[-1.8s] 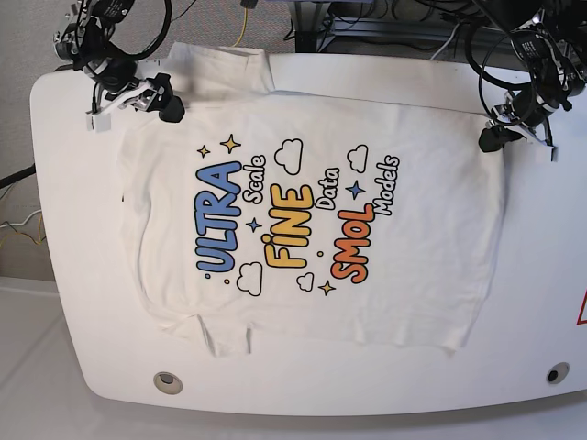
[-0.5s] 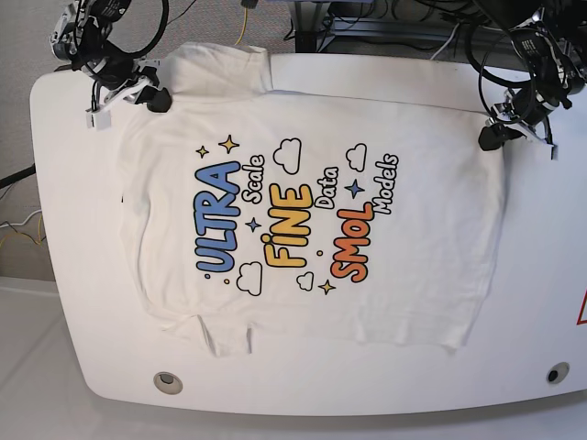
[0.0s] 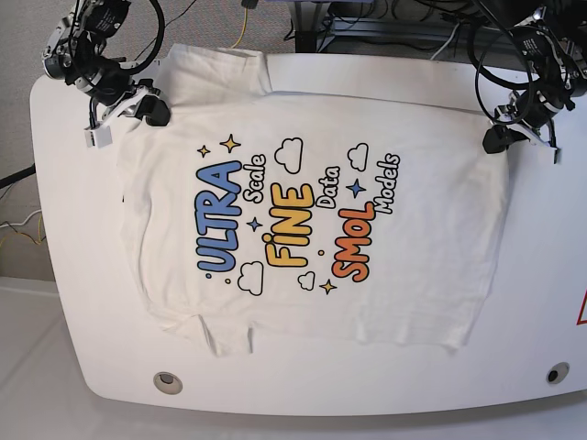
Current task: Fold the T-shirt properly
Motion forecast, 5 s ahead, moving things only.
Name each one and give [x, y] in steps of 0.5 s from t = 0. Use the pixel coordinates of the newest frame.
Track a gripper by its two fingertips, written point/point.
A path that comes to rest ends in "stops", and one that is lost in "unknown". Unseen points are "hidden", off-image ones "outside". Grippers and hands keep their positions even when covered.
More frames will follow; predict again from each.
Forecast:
white printed T-shirt: [308, 211] [308, 213] [308, 215] [309, 222] [311, 233] [313, 246] [314, 257] [316, 263] stops
robot's left gripper: [494, 154]/[492, 155] [487, 164]/[486, 165] [478, 181]/[477, 181] [485, 199]/[484, 199] [492, 215]/[490, 216] [497, 236]/[495, 236] [506, 246]/[504, 246] [494, 246]/[493, 246] [479, 245]/[477, 245] [476, 246]/[475, 246] [485, 255]/[484, 255]
robot's right gripper: [164, 122]/[161, 121] [166, 132]/[163, 132] [166, 145]/[163, 145] [164, 160]/[162, 160] [160, 187]/[157, 187] [151, 203]/[148, 202] [151, 222]/[148, 221] [153, 233]/[150, 232] [156, 238]/[152, 237] [161, 239]/[158, 239] [147, 245]/[144, 245]

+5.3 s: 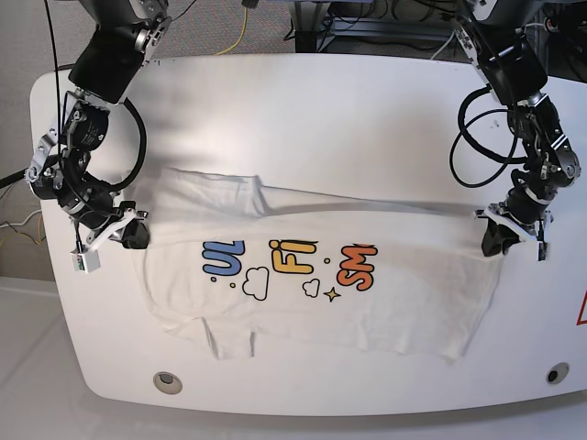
robot's left gripper: [491, 258]/[489, 258] [494, 257]/[492, 257] [481, 265]/[479, 265] [473, 266]/[464, 264] [483, 265]/[460, 262] [508, 269]/[473, 268] [509, 266]/[472, 264] [464, 264]/[464, 264] [463, 258]/[463, 258] [459, 241]/[458, 241] [469, 246]/[468, 246]
robot's right gripper: [144, 244]/[141, 244] [149, 232]/[145, 232] [156, 229]/[152, 229] [155, 229]/[151, 229] [157, 228]/[148, 229] [159, 226]/[148, 227] [160, 221]/[149, 222] [159, 220]/[148, 221] [161, 212]/[151, 213] stops

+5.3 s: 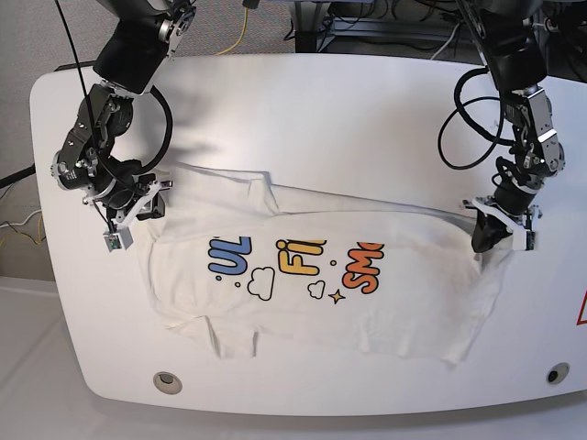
robot's left gripper: [478, 251]/[477, 251] [479, 253]/[478, 253] [482, 247]/[481, 247] [499, 251]/[499, 251] [528, 249]/[503, 251] [533, 249]/[507, 252] [542, 248]/[515, 254] [531, 240]/[507, 248] [521, 249]/[497, 257] [511, 254]/[509, 254] [511, 252]/[508, 253]
robot's right gripper: [161, 213]/[151, 214] [162, 214]/[151, 215] [165, 215]/[154, 217] [181, 214]/[171, 217] [184, 214]/[174, 216] [184, 214]/[174, 216] [182, 206]/[171, 209] [180, 208]/[169, 210] [180, 202]/[170, 205] stops

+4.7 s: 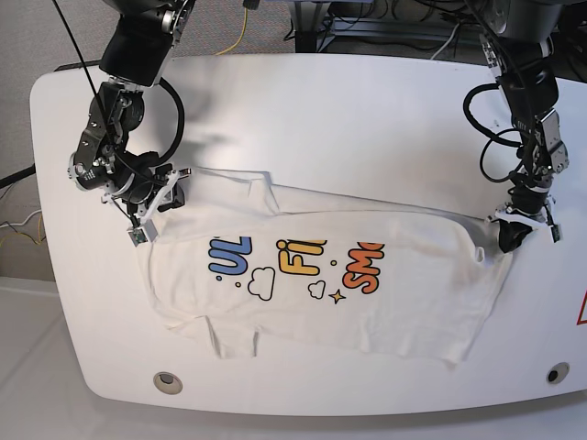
white printed T-shirt: [317, 266] [317, 266] [317, 266] [317, 266] [317, 266] [317, 265] [318, 264] [320, 261] [319, 252] [316, 243] [314, 233]
robot's left gripper: [511, 253]/[508, 253] [511, 252]/[508, 253] [511, 252]/[508, 253] [510, 251]/[507, 252] [510, 249]/[508, 250] [509, 245]/[507, 246] [509, 242]/[507, 243] [510, 232]/[508, 232] [509, 207]/[506, 207] [496, 186]/[493, 186] [490, 170]/[487, 170]
robot's right gripper: [181, 202]/[170, 204] [169, 202]/[151, 205] [179, 202]/[140, 206] [159, 201]/[121, 201] [162, 197]/[125, 197] [171, 198]/[136, 195] [162, 194]/[155, 193] [164, 193]/[158, 193] [157, 190]/[151, 190] [151, 182]/[145, 182] [147, 172]/[141, 172]

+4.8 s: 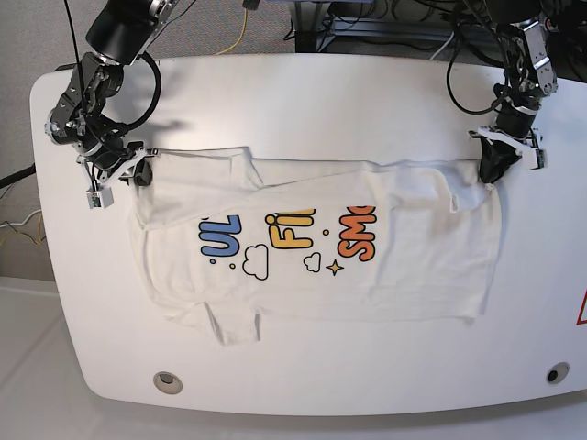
white printed T-shirt: [314, 238] [315, 226] [315, 213] [311, 203] [306, 193] [305, 191] [304, 188] stops
robot's left gripper: [491, 177]/[489, 177] [498, 158]/[495, 158] [508, 143]/[505, 143] [507, 138]/[504, 138] [505, 137]/[502, 137] [504, 133]/[502, 134] [504, 134]/[501, 134] [508, 136]/[489, 136] [505, 139]/[483, 138] [505, 140]/[482, 139] [510, 150]/[486, 149]
robot's right gripper: [146, 176]/[141, 176] [147, 168]/[141, 168] [141, 159]/[135, 159] [128, 144]/[122, 143] [122, 133]/[116, 132] [121, 127]/[115, 126] [123, 126]/[117, 125] [132, 123]/[100, 122] [130, 126]/[99, 125] [128, 135]/[96, 133] [123, 147]/[90, 146]

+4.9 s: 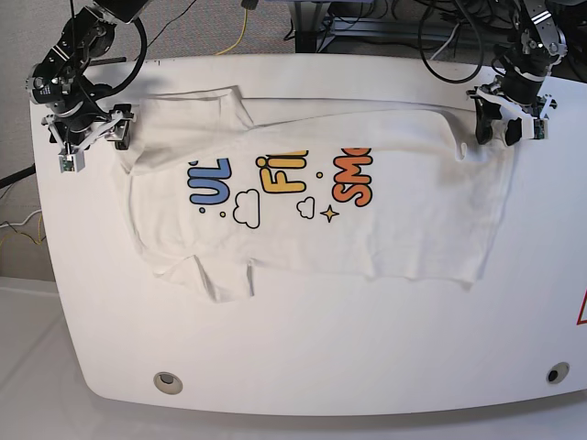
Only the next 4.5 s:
robot's left gripper: [509, 146]/[485, 145] [513, 158]/[488, 155] [538, 187]/[512, 184] [545, 225]/[519, 222] [537, 236]/[512, 234] stops
robot's right gripper: [123, 146]/[90, 145] [118, 154]/[83, 154] [111, 175]/[75, 175] [113, 219]/[77, 223] [129, 233]/[96, 236] [150, 249]/[120, 252] [158, 248]/[130, 248] [158, 242]/[130, 243] [168, 241]/[141, 241] [177, 240]/[153, 240]

